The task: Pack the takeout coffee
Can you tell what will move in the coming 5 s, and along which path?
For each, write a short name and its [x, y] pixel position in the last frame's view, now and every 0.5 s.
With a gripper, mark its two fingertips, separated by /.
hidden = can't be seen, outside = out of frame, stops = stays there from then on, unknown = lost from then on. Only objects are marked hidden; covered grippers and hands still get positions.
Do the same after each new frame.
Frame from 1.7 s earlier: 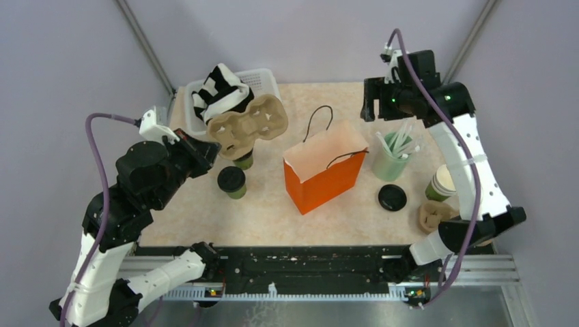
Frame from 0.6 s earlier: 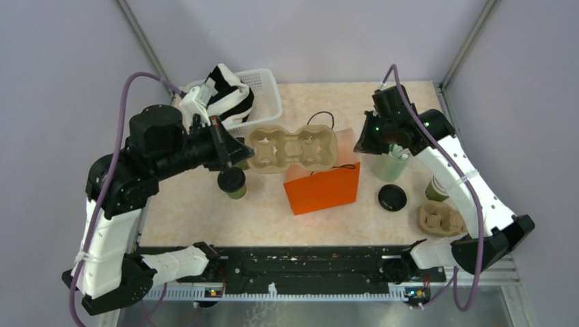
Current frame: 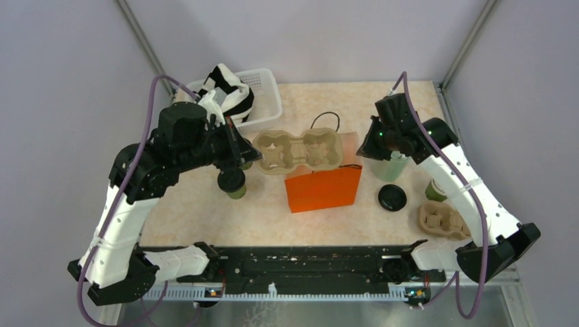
brown cardboard cup carrier: [298, 151] [301, 152] [304, 153] [313, 154] [319, 150] [324, 151] [329, 154] [328, 160] [329, 156] [328, 158] [325, 167]
robot's left gripper: [260, 154]/[260, 154] [256, 155]/[256, 155] [270, 153]/[270, 153] [286, 157]/[286, 157] [290, 151]/[290, 151] [298, 151]/[298, 151] [301, 156]/[301, 156] [300, 163]/[300, 163] [299, 155]/[299, 155] stops

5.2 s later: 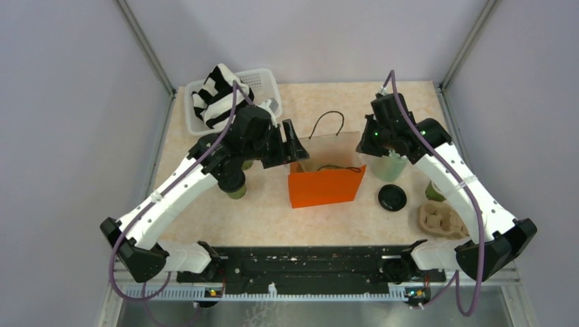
brown cardboard cup carrier: [324, 171] hidden hidden [314, 145] hidden hidden hidden hidden hidden hidden hidden
orange paper bag: [326, 170] [324, 169] [323, 166] [322, 138] [316, 160] [315, 161] [335, 160] stops
robot's left gripper: [289, 160]/[308, 155] [271, 155]/[294, 153] [288, 155]/[288, 155] [286, 127]/[286, 127] [262, 150]/[286, 150] [280, 147]/[300, 148] [282, 140]/[307, 140] [205, 156]/[234, 147] [185, 161]/[211, 153] [176, 177]/[198, 178] [179, 181]/[202, 183]
robot's right gripper: [358, 149]/[358, 149] [357, 149]/[357, 149] [359, 146]/[359, 146] [361, 126]/[361, 126] [351, 148]/[371, 151] [345, 140]/[368, 143] [349, 113]/[374, 113] [304, 108]/[333, 98] [235, 152]/[259, 133] [226, 189]/[247, 170] [222, 189]/[241, 171]

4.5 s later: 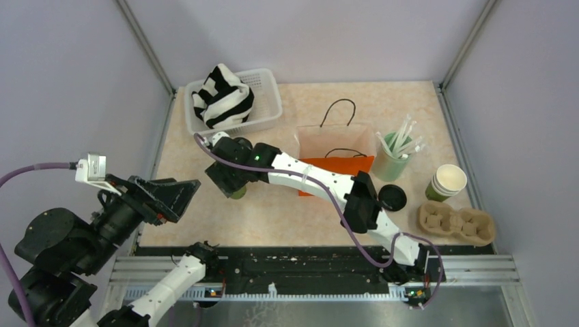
orange paper bag: [335, 160] [335, 160] [335, 160] [335, 160] [335, 160] [335, 160] [335, 160] [335, 160] [335, 160] [335, 160] [326, 149]
green coffee cup with black lid: [233, 182] [233, 182] [233, 182] [233, 181] [233, 176] [233, 171] [255, 142] [367, 88] [386, 100] [392, 100] [374, 108]
robot's left gripper: [176, 177]/[198, 178] [179, 181]/[202, 183] [183, 178]/[207, 180] [184, 178]/[207, 180] [185, 178]/[208, 179] [186, 178]/[209, 178] [192, 173]/[212, 169] [269, 145]/[291, 138] [290, 133]/[308, 130] [295, 139]/[306, 138] [299, 118]/[299, 118]
robot's right gripper: [226, 189]/[247, 170] [222, 189]/[241, 171] [221, 189]/[240, 170] [222, 186]/[238, 169] [221, 185]/[237, 169] [221, 182]/[237, 167] [237, 147]/[259, 132] [378, 91]/[408, 83] [386, 104]/[418, 95] [390, 103]/[423, 92] [373, 114]/[404, 98]

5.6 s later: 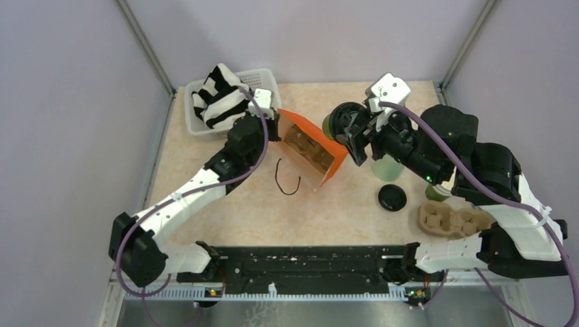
green coffee cup with black lid: [344, 123] [345, 142] hidden hidden hidden hidden hidden hidden hidden hidden hidden
robot's left gripper: [279, 114]/[279, 114] [266, 121]/[266, 121] [268, 129]/[268, 129] [269, 136]/[269, 136] [271, 141]/[271, 141] [277, 146]/[277, 146] [276, 156]/[276, 156] [277, 154]/[277, 154] stops
robot's right gripper: [341, 132]/[366, 110] [342, 149]/[364, 126] [326, 171]/[341, 145] [314, 169]/[323, 142] [310, 174]/[313, 147] [307, 189]/[308, 164] [311, 178]/[314, 155] [313, 180]/[314, 156] [314, 179]/[312, 157] [320, 173]/[319, 152] [324, 164]/[325, 142]

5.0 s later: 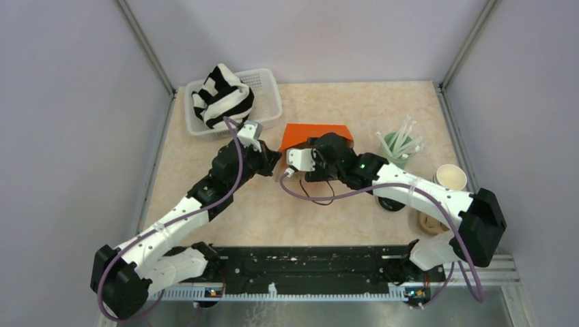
orange paper bag: [315, 152] [315, 151] [313, 150] [314, 153] [312, 153] [310, 153] [310, 151] [310, 151] [310, 151] [308, 155] [304, 166]
robot's right gripper: [324, 163]/[325, 142] [323, 164]/[324, 142] [323, 157]/[327, 136] [323, 165]/[321, 144] [320, 157]/[320, 136] [321, 155]/[321, 134] [316, 152]/[317, 131] [316, 153]/[319, 132] [316, 154]/[321, 133] [316, 162]/[318, 142] [313, 190]/[315, 169]

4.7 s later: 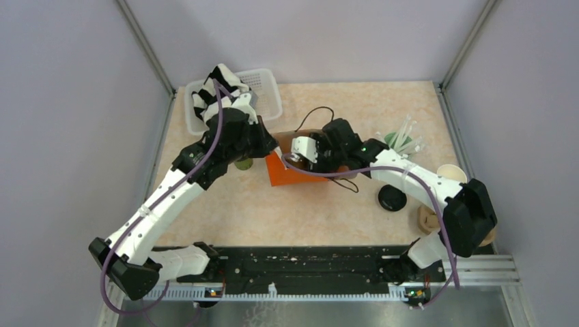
orange paper bag: [307, 159] [302, 172] [299, 176] [300, 178] [305, 181] [306, 178] [306, 174] stops
robot's left gripper: [278, 142]/[278, 142] [271, 151]/[271, 151] [266, 156]/[266, 156] [266, 157]/[266, 157] [268, 159]/[268, 159] stops
robot's right gripper: [316, 173]/[318, 152] [312, 192]/[314, 172] [300, 195]/[302, 174] [306, 188]/[310, 168] [312, 189]/[315, 168] [313, 184]/[315, 164] [315, 178]/[318, 158] [315, 181]/[319, 161] [310, 180]/[315, 161] [314, 179]/[318, 159] [316, 180]/[317, 159]

